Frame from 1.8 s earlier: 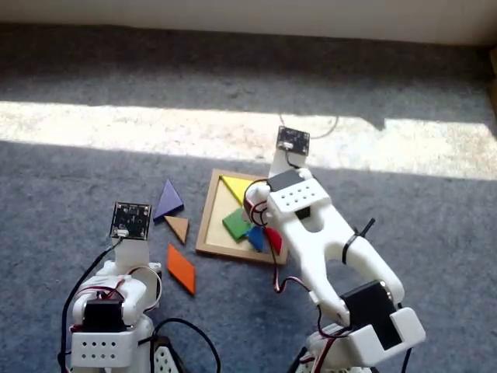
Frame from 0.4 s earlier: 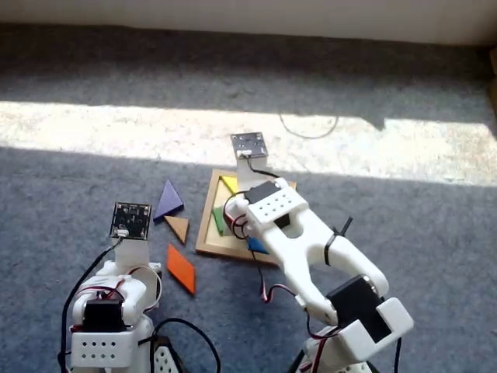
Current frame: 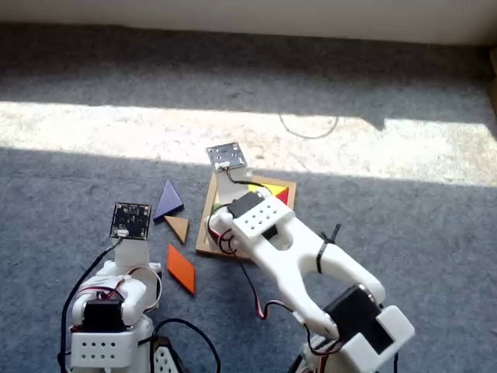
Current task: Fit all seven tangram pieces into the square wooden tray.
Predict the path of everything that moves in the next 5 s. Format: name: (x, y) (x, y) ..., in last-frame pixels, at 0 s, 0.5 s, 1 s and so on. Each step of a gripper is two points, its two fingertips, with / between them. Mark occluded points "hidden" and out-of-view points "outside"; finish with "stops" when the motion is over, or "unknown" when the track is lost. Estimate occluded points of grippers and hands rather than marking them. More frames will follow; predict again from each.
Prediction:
small blue triangle: hidden (257, 245) (257, 245) hidden hidden hidden hidden (254, 246) (253, 246) (247, 242) (241, 237)
right gripper: (235, 245)/(244, 242) (248, 235)/(257, 233) (247, 240)/(256, 238) (241, 244)/(251, 241) (241, 246)/(250, 243) (240, 246)/(249, 244) (238, 244)/(248, 242) (241, 241)/(250, 239) (244, 237)/(253, 235) (246, 230)/(254, 230) (247, 224)/(255, 226)

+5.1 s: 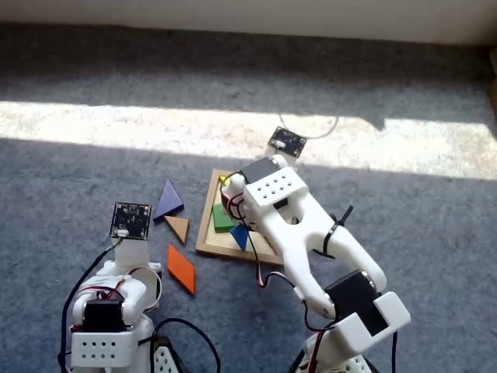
square wooden tray: (248, 216) (248, 216) (248, 216) (249, 230) (249, 236) stops
large yellow triangle: (252, 192) (252, 192) (252, 192) (253, 206) (254, 211) (254, 211) (254, 211) (254, 211) hidden hidden hidden
large red triangle: (273, 219) (273, 219) (273, 219) (274, 234) (274, 239) (274, 239) (274, 239) (274, 239) hidden hidden hidden
green square: (226, 218) (226, 218) (226, 218) (227, 232) (228, 238) stops
small blue triangle: (240, 236) (245, 231) (252, 236) (257, 251) (265, 259) (264, 259) (255, 260) stops
right gripper: (248, 222)/(256, 225) (254, 220)/(262, 224) (260, 225)/(268, 229) (268, 240)/(276, 244) (275, 246)/(283, 250) (274, 246)/(282, 250) (281, 227)/(289, 231) (283, 215)/(292, 217) (273, 228)/(282, 227) (260, 246)/(269, 243) (250, 259)/(259, 254)

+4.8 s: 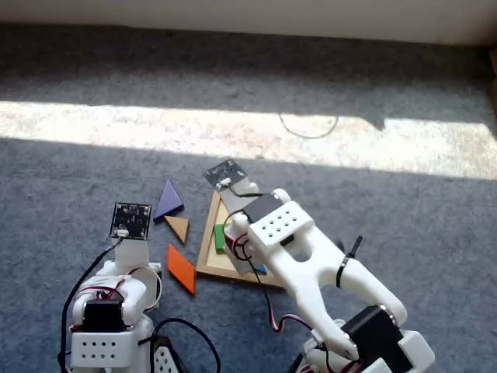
right gripper: (252, 257)/(261, 253) (247, 261)/(256, 256) (243, 263)/(253, 258) (244, 263)/(254, 259) (243, 272)/(253, 268) (242, 267)/(251, 263) (238, 263)/(248, 258) (242, 253)/(252, 249) (252, 239)/(261, 235) (247, 247)/(256, 242) (243, 254)/(252, 249)

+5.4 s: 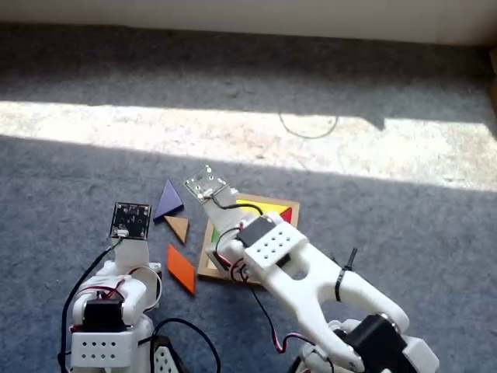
green square: (224, 239) (224, 239) (224, 239) (228, 244) hidden hidden hidden hidden (254, 260) stops
right gripper: (240, 260)/(248, 254) (241, 263)/(250, 257) (260, 261)/(269, 256) (263, 254)/(272, 250) (255, 256)/(264, 251) (239, 264)/(248, 258) (248, 263)/(257, 257) (257, 262)/(266, 256) (267, 260)/(275, 254) (275, 253)/(284, 248) (293, 242)/(304, 240)

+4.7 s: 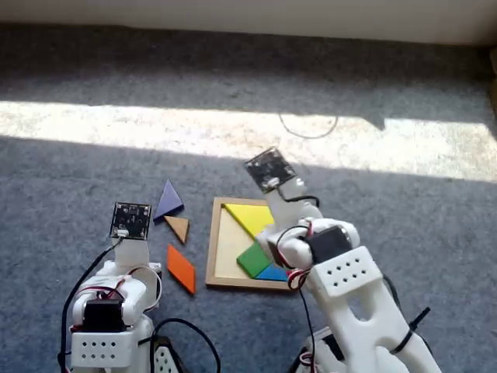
small tan triangle: (179, 227) (179, 227) (179, 227) (179, 227) (179, 227) (179, 227) (179, 227) hidden (169, 214) stops
purple triangle: (168, 201) (168, 201) (168, 201) (168, 201) (168, 201) (168, 201) hidden (170, 192) (170, 191) stops
left gripper: (140, 270)/(151, 271) (140, 270)/(151, 271) (140, 270)/(151, 271) (126, 260)/(137, 262) (112, 245)/(125, 247) (133, 234)/(169, 234) (149, 231)/(191, 227) (154, 227)/(190, 221) (149, 219)/(191, 212) (146, 220)/(189, 210) (147, 221)/(187, 209)
right gripper: (279, 250)/(288, 246) (302, 237)/(315, 237) (310, 237)/(324, 239) (312, 238)/(326, 240) stops

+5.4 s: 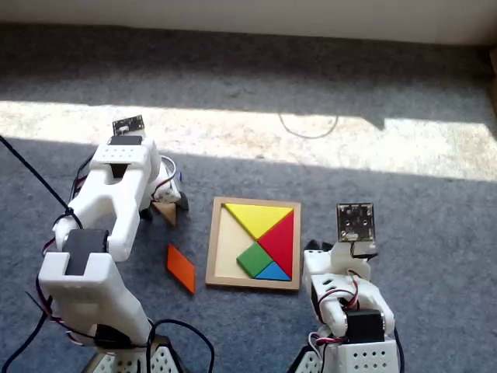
small tan triangle: (167, 211) (159, 208) (182, 219) (208, 229) (235, 239) hidden hidden hidden (245, 239) stops
purple triangle: (169, 186) (163, 185) hidden hidden (155, 192) stops
left gripper: (147, 218)/(187, 208) (148, 211)/(172, 205) (172, 218)/(194, 216) (198, 226)/(220, 228) (226, 234)/(248, 240) (229, 236)/(257, 247) (233, 237)/(266, 253) (230, 233)/(267, 248) (185, 211)/(223, 223) (135, 204)/(173, 219) (150, 243)/(191, 254)

